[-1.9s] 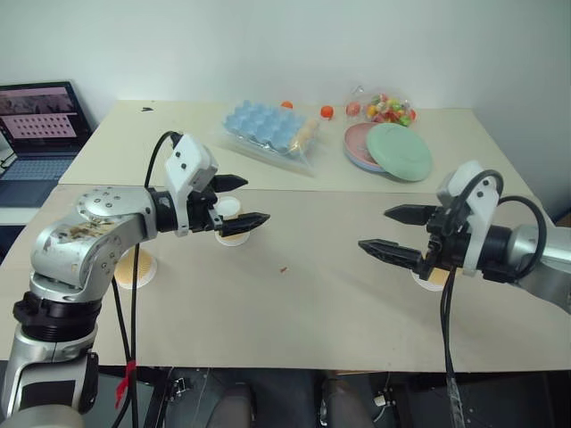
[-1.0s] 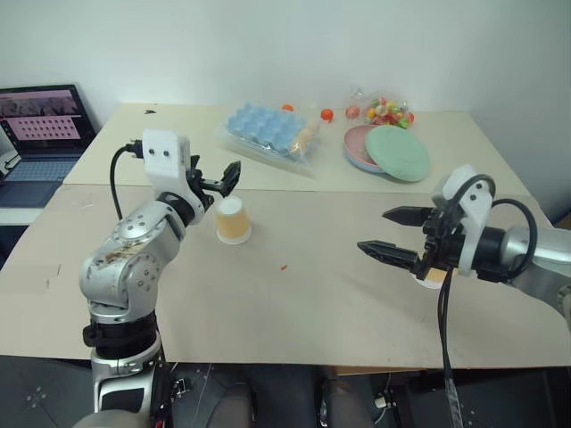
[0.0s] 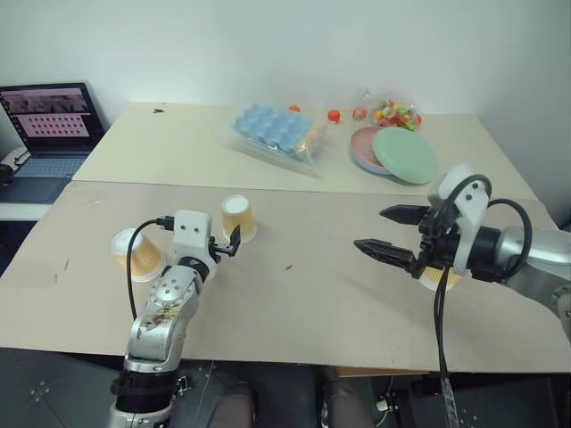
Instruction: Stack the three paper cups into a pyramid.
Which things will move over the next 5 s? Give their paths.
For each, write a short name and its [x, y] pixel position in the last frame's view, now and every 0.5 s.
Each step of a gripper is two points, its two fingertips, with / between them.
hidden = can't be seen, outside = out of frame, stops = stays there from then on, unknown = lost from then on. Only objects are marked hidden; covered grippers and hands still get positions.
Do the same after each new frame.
yellow paper cup: [236, 219] [237, 219] [239, 219] [281, 236] [301, 260] [312, 261] stops
left gripper: [239, 225]/[203, 221] [251, 217]/[217, 211] [255, 203]/[224, 199] [304, 229]/[284, 208] [326, 258]/[310, 233] [338, 259]/[323, 235] [344, 256]/[326, 224] [325, 172]/[294, 144] [194, 115]/[145, 113] [153, 193]/[103, 196] [137, 249]/[93, 252]
right gripper: [353, 242]/[379, 213] [354, 239]/[381, 209] [356, 238]/[385, 209] [355, 240]/[385, 211] [357, 239]/[388, 212] [360, 238]/[392, 210] [360, 237]/[393, 210] [360, 237]/[391, 210] [348, 241]/[376, 213] [337, 246]/[362, 218] [345, 250]/[367, 218]

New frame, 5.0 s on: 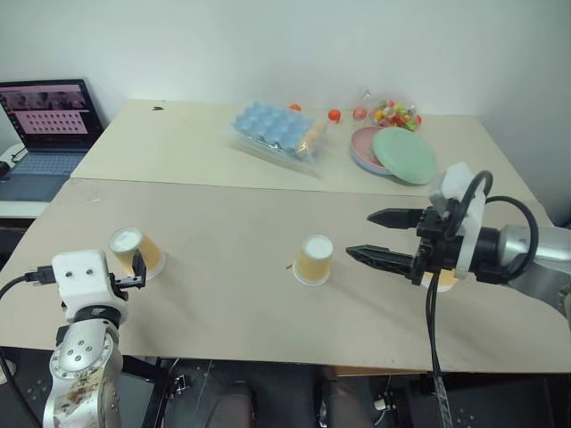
yellow paper cup: [312, 260] [312, 260] [312, 260] [312, 260] [312, 260] [312, 260] [319, 263] [323, 264] stops
yellow paper cup: [137, 255] [137, 252] [141, 251] [151, 241] [233, 243] [268, 249] [279, 250] [282, 259] stops
left gripper: [137, 249]/[93, 252] [150, 250]/[106, 252] [158, 225]/[117, 228] [161, 217]/[128, 219] [252, 235]/[225, 217] [286, 244]/[267, 222] [298, 247]/[278, 223] [301, 258]/[283, 232] [302, 263]/[287, 237] [312, 243]/[293, 210] [326, 198]/[301, 165]
right gripper: [345, 250]/[367, 218] [345, 246]/[367, 215] [345, 244]/[368, 213] [347, 244]/[371, 214] [346, 248]/[372, 218] [352, 245]/[380, 215] [359, 247]/[389, 219] [360, 246]/[391, 217] stops

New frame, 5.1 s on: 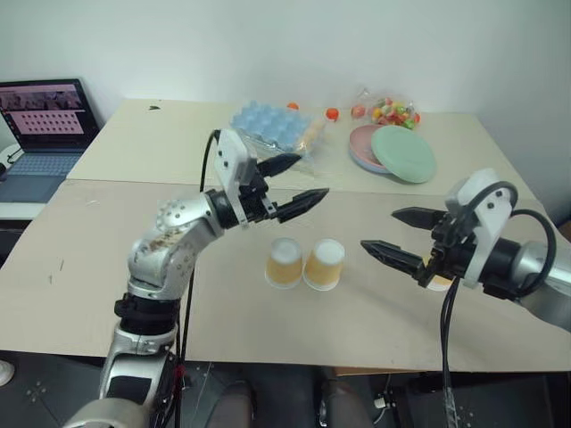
yellow paper cup: [443, 264] [443, 264] [443, 264] [437, 260] [431, 253] [429, 255] [418, 202] [333, 201] [310, 217] [305, 221] [304, 232]
left gripper: [329, 189]/[302, 156] [305, 218]/[290, 182] [286, 249]/[282, 210] [294, 237]/[285, 199] [294, 233]/[283, 194] [294, 235]/[282, 198] [277, 247]/[264, 213] [259, 267]/[247, 235] [268, 269]/[256, 235] stops
right gripper: [360, 243]/[391, 214] [420, 264]/[456, 244] [484, 285]/[528, 277] [447, 270]/[484, 265] [422, 251]/[457, 245] [421, 243]/[452, 236] [403, 193]/[437, 171] [318, 193]/[346, 166] [293, 208]/[320, 184] [288, 212]/[317, 188] [286, 224]/[315, 202]

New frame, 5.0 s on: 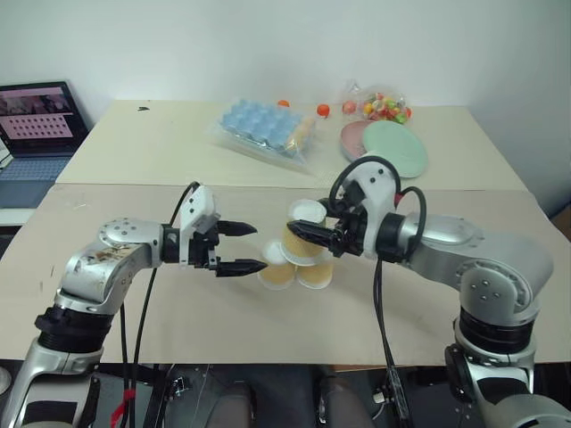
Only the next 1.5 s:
left gripper: [269, 265]/[258, 231] [272, 265]/[261, 231] [263, 261]/[252, 229] [247, 254]/[235, 224]
right gripper: [286, 224]/[315, 202] [282, 228]/[314, 202] [348, 218]/[378, 191] [407, 225]/[434, 197]

